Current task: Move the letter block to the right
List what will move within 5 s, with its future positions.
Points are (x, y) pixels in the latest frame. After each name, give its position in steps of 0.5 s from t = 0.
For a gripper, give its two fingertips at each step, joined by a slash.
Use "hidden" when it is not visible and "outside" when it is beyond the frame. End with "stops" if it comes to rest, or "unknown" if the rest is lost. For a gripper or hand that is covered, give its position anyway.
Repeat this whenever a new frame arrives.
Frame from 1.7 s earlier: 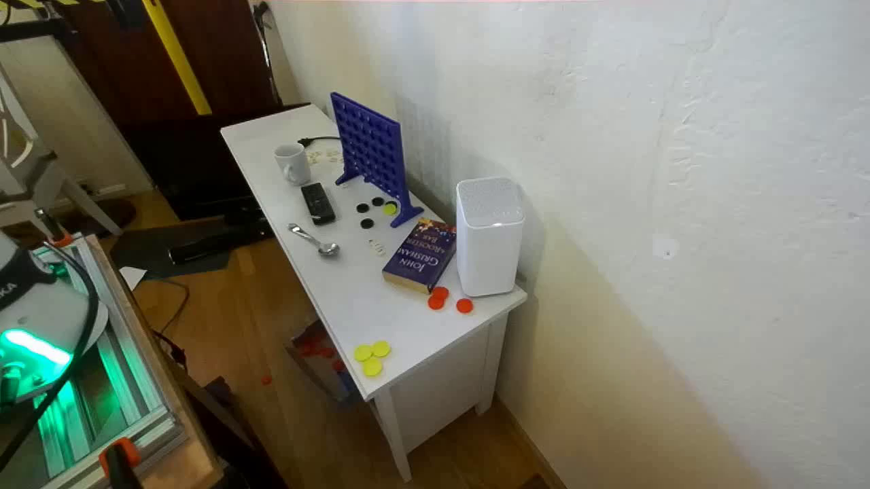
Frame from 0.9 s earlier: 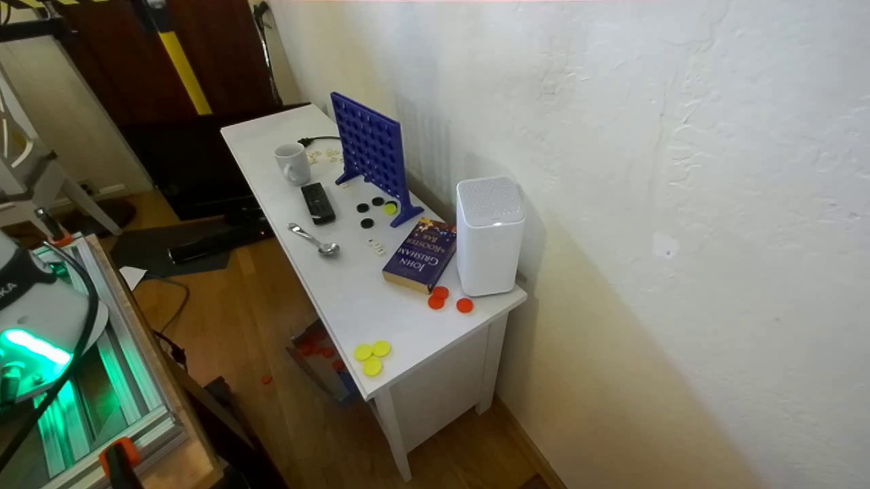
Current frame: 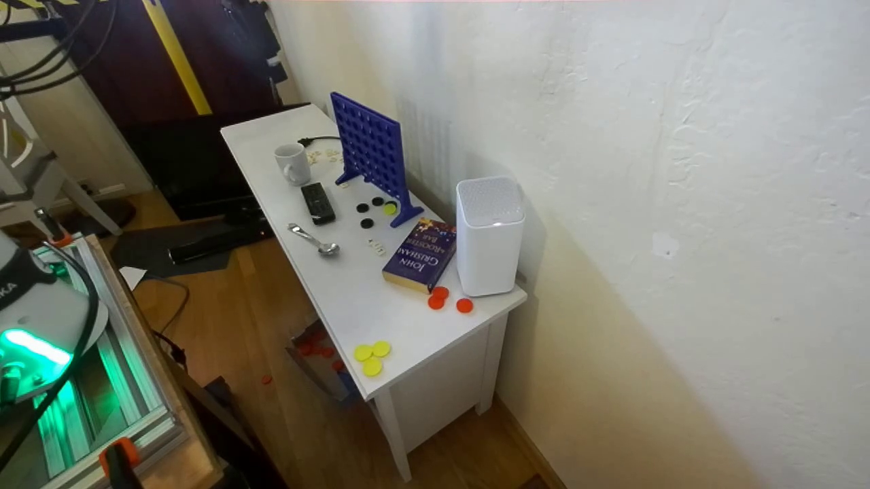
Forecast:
gripper: (282, 79)/(266, 66) (300, 86)/(283, 71) (302, 104)/(287, 88) (286, 87)/(267, 75) (277, 57)/(248, 51) (271, 41)/(238, 39) (276, 40)/(243, 39) (282, 43)/(248, 42) (295, 76)/(263, 74) (303, 95)/(272, 96) (311, 109)/(281, 111)

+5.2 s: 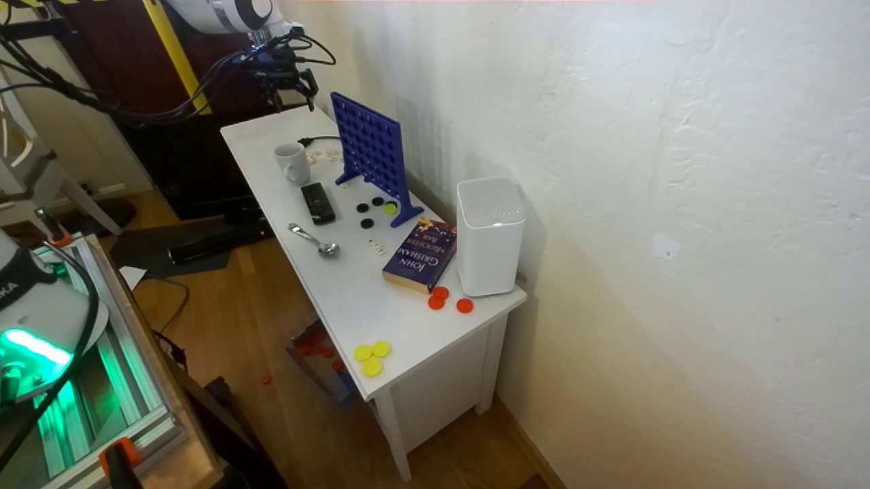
gripper: (312, 110)/(281, 111) (313, 111)/(283, 115) (319, 121)/(289, 126) (324, 129)/(295, 135) (330, 135)/(301, 141) (332, 144)/(308, 149) (335, 151)/(315, 155) (340, 154)/(321, 158) stops

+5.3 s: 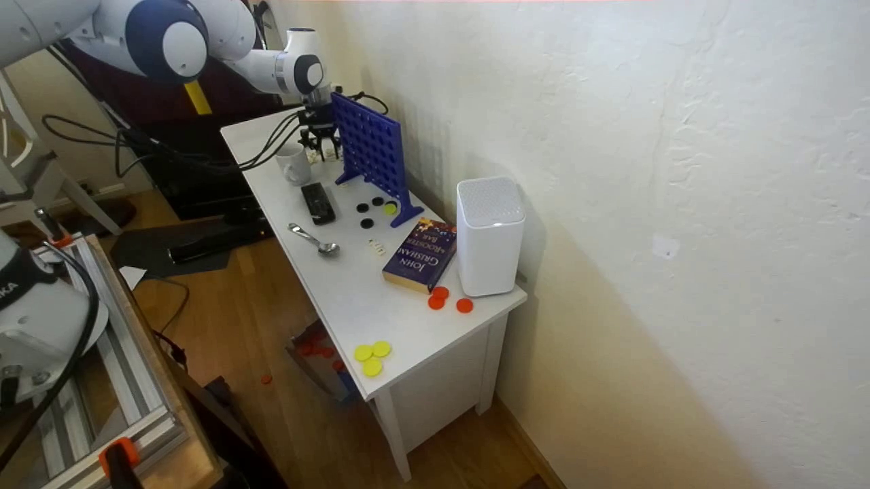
small cream letter block: (332, 159) (332, 159) (332, 159) (333, 156) (332, 106) (305, 59) (281, 50) (270, 51) (271, 55) (281, 87) (287, 126)
gripper: (337, 158)/(324, 160) (338, 158)/(326, 160) (338, 158)/(326, 160) (336, 158)/(330, 159) (337, 107)/(330, 108) (311, 57)/(304, 58) (288, 48)/(280, 49) (274, 50)/(266, 53) (276, 51)/(268, 54) (301, 88)/(292, 89) (289, 124)/(279, 126)

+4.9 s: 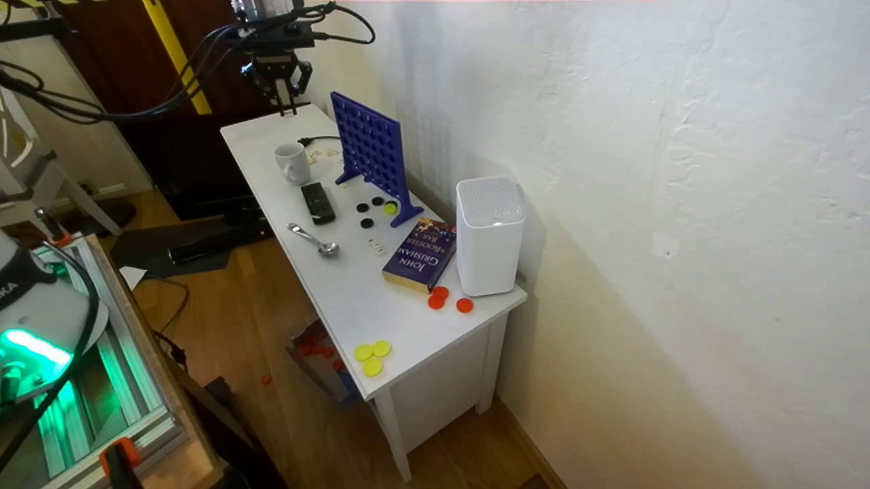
small cream letter block: (288, 114) (283, 156) (284, 168) (309, 194) (334, 220) (349, 234) (359, 239) (368, 245) (378, 251) (383, 255) (384, 255)
gripper: (294, 114)/(285, 115) (291, 157)/(281, 159) (292, 166)/(281, 168) (313, 192)/(303, 195) (337, 216)/(328, 219) (350, 230)/(341, 233) (360, 236)/(351, 240) (372, 242)/(363, 245) (382, 249)/(374, 252) (385, 254)/(377, 257) (387, 254)/(379, 258)

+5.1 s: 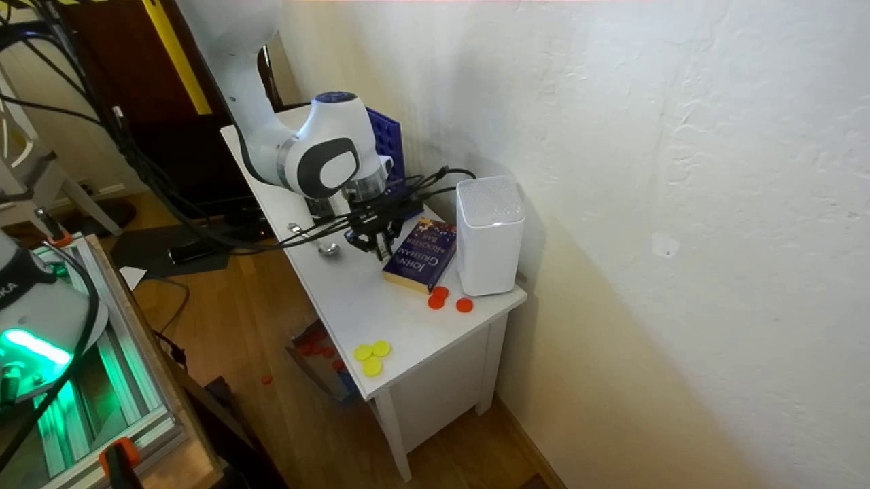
gripper: (388, 254)/(380, 258) (390, 253)/(379, 259) (399, 245)/(370, 260) (399, 244)/(366, 261) (396, 248)/(362, 264) (396, 245)/(363, 262) (400, 245)/(367, 261) (400, 248)/(367, 265) (392, 255)/(357, 268) (390, 258)/(353, 268) (392, 247)/(354, 255)

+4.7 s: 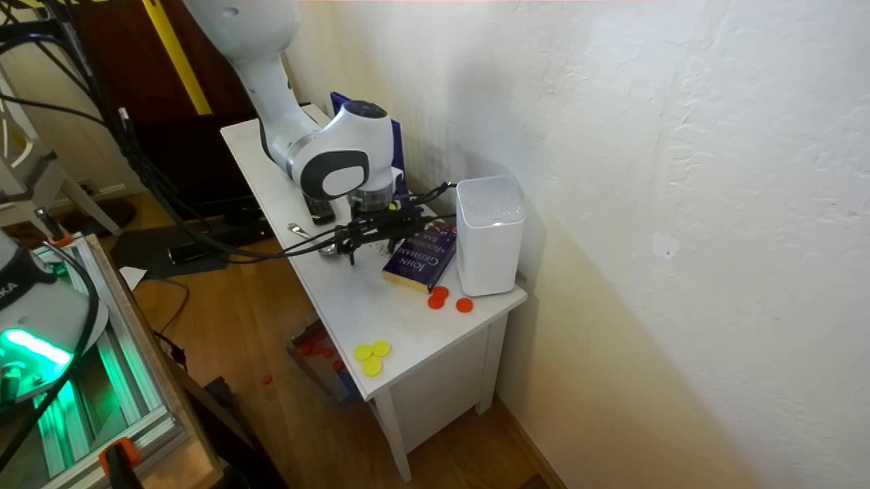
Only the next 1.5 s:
gripper: (390, 254)/(353, 263) (392, 242)/(353, 250) (385, 195)/(342, 194) (369, 127)/(328, 121)

